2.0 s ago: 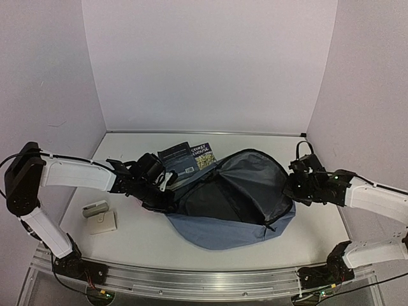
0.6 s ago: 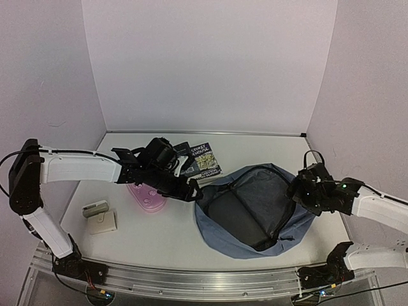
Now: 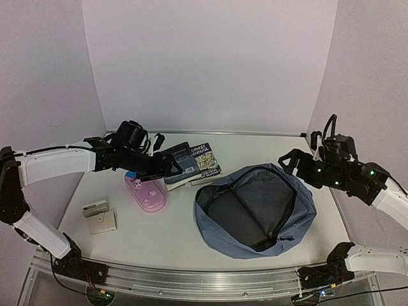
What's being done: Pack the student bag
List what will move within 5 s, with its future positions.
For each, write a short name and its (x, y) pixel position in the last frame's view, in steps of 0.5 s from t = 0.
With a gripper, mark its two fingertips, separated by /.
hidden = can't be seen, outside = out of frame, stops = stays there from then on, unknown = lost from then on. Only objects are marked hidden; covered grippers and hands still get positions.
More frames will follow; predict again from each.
dark blue paperback book: (179, 166) (179, 166) (179, 166) (179, 166) (178, 165) (178, 151) (178, 139) (180, 161) (186, 167) (182, 173) (177, 182)
robot's left gripper: (163, 176)/(181, 172) (151, 166)/(165, 157) (157, 169)/(168, 162) (160, 176)/(168, 171) (165, 177)/(166, 176) (163, 177)/(169, 173) (141, 116)/(151, 111) (156, 128)/(158, 128) (164, 144)/(164, 143) (165, 149)/(163, 146) (160, 163)/(160, 162)
robot's right gripper: (280, 161)/(300, 171) (233, 158)/(254, 165) (193, 160)/(211, 164) (187, 169)/(203, 173) (187, 167)/(196, 172) (187, 164)/(189, 165) (194, 134)/(196, 135) (205, 164)/(206, 165) (213, 162)/(214, 162) (213, 161)/(213, 162) (216, 148)/(225, 153)

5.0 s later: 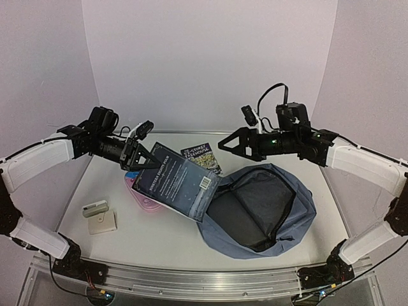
blue backpack: (255, 211) (255, 211) (255, 210) (257, 205) (264, 199) (269, 194) stops
dark blue paperback book: (177, 182) (178, 176) (181, 171) (202, 176) (221, 184) (239, 187) (252, 182) (259, 185) (259, 190) (257, 195) (261, 195)
robot's left gripper: (159, 166)/(160, 164) (158, 159)/(160, 157) (161, 160)/(163, 158) (180, 165)/(182, 162) (204, 184)/(206, 181) (224, 179)/(225, 177) (238, 174)/(239, 171) (242, 182)/(243, 180) (246, 187)/(250, 184) (227, 196)/(242, 191) (231, 200)/(242, 197)
robot's right gripper: (219, 146)/(232, 151) (264, 170)/(286, 176) (273, 185)/(283, 187) (277, 170)/(277, 170) (281, 159)/(281, 160) (283, 148)/(284, 149) (279, 145)/(279, 145) (270, 145)/(270, 146) (259, 148)/(259, 148) stops

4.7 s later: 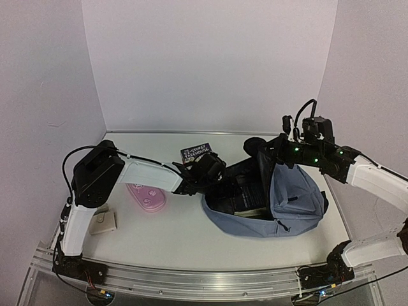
blue backpack: (266, 194) (266, 194) (266, 194) (266, 195) (265, 197) (261, 200) (255, 205) stops
dark blue paperback book: (257, 195) (263, 195) (268, 195) (268, 195) (269, 196) (266, 198) (259, 201) stops
robot's left gripper: (226, 197)/(241, 193) (237, 200)/(246, 198) (239, 203)/(253, 202) (211, 175)/(233, 173) (199, 194)/(213, 193) (198, 203)/(198, 203) (188, 207)/(197, 206) (179, 195)/(201, 192) (168, 175)/(187, 165) (168, 171)/(184, 159) (170, 170)/(184, 157)
robot's right gripper: (260, 148)/(260, 148) (259, 149)/(259, 149) (262, 149)/(262, 150) (279, 150)/(280, 151) (289, 158)/(289, 159) (293, 179)/(293, 179) (279, 179)/(293, 189) (276, 163)/(292, 175) (283, 142)/(300, 153) (231, 137)/(249, 143) (209, 150)/(225, 154)

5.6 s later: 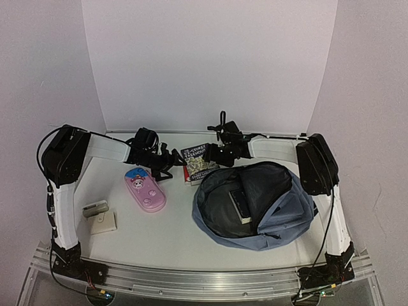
purple Treehouse book: (201, 164) (198, 163) (190, 163) (186, 162) (181, 161) (181, 155) (182, 148) (200, 164) (214, 181) (221, 188) (223, 180)
red book: (198, 166) (195, 166) (189, 166) (187, 165) stops
robot's left gripper: (172, 176)/(186, 164) (172, 176)/(186, 164) (170, 176)/(183, 164) (171, 176)/(181, 165) (171, 178)/(178, 171) (168, 168)/(170, 166) (160, 158)/(163, 156) (178, 176)/(180, 175) (188, 197)/(189, 196) (194, 193)/(195, 193) (194, 179)/(201, 181)
robot's right gripper: (204, 158)/(219, 161) (204, 162)/(216, 164) (194, 166)/(205, 166) (191, 163)/(200, 164) (188, 165)/(197, 166) (187, 169)/(197, 170) (191, 149)/(210, 152) (221, 136)/(237, 135) (240, 160)/(244, 158) (237, 180)/(236, 179) (236, 172)/(236, 172)

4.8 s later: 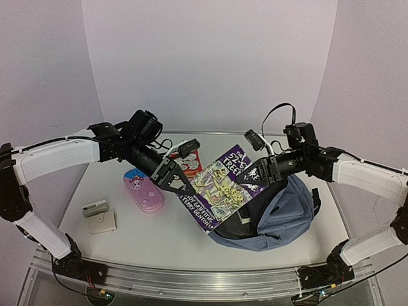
purple Treehouse book: (221, 188) (224, 169) (228, 150) (223, 154) (208, 163) (207, 170) (210, 175) (217, 188) (223, 193) (233, 194) (249, 196)
robot's left gripper: (194, 194)/(195, 193) (198, 160)/(205, 161) (203, 149)/(205, 149) (202, 155)/(203, 154) (187, 163)/(189, 161) (187, 168)/(189, 166) (192, 176)/(194, 173) (199, 187)/(201, 184) (203, 194)/(205, 191) (215, 195)/(218, 192) (233, 198)/(237, 195)
robot's right gripper: (237, 180)/(236, 180) (243, 153)/(243, 154) (247, 144)/(247, 145) (246, 140)/(250, 146) (274, 150)/(295, 160) (277, 176)/(294, 184) (282, 178)/(282, 178) (285, 165)/(286, 165) (284, 163)/(285, 163) (283, 159)/(283, 159) (280, 159)/(281, 160)

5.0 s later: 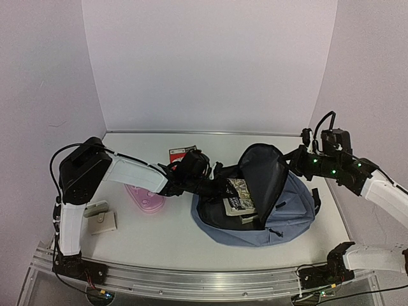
blue backpack: (256, 199) (256, 199) (256, 199) (256, 199) (255, 204) (254, 205) (254, 205) (254, 205) (254, 206) stops
robot's left gripper: (231, 199)/(237, 195) (215, 207)/(231, 202) (220, 208)/(233, 204) (237, 206)/(248, 203) (219, 195)/(236, 191) (176, 178)/(192, 168) (159, 168)/(174, 156) (155, 167)/(170, 154) (158, 173)/(169, 161) (163, 176)/(173, 166) (168, 176)/(176, 167)
robot's right gripper: (280, 159)/(280, 160) (280, 159)/(280, 159) (280, 159)/(280, 160) (280, 160)/(280, 161) (286, 176)/(286, 177) (285, 171)/(305, 183) (286, 128)/(303, 142) (222, 141)/(243, 149) (200, 159)/(215, 164) (192, 164)/(206, 168) (190, 166)/(203, 171)

